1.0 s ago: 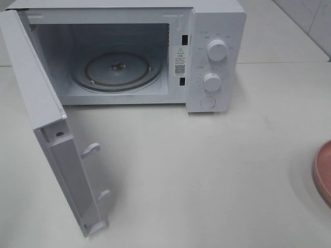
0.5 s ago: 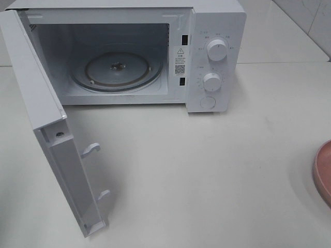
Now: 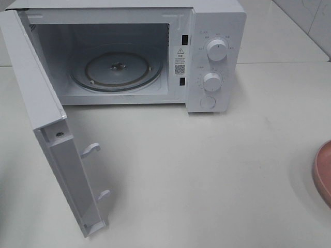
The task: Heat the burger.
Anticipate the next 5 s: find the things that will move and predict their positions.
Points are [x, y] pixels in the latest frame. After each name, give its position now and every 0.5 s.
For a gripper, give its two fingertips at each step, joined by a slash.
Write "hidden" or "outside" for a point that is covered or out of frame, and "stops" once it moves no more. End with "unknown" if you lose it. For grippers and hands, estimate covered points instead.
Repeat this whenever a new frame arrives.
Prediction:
white microwave door: [49, 115] [49, 115] [49, 115] [49, 115] [55, 112] [71, 105] [93, 88] [103, 72] [104, 67] stops
black robot gripper: outside outside outside [18, 89]/[17, 120] [30, 95]/[29, 120] [47, 95]/[47, 119] [65, 85]/[68, 107] [79, 75]/[86, 93] [89, 70]/[99, 86] [108, 66]/[119, 80] [119, 61]/[131, 74]

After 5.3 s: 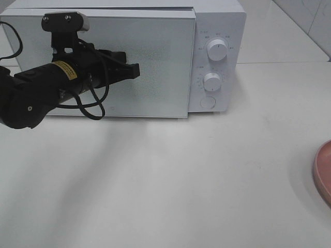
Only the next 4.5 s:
black robot gripper: [125, 58]/[139, 71] [142, 62]/[155, 75] [143, 61]/[157, 75] [142, 76]/[154, 87] [129, 104]/[128, 129] [90, 116]/[87, 151] outside outside outside outside

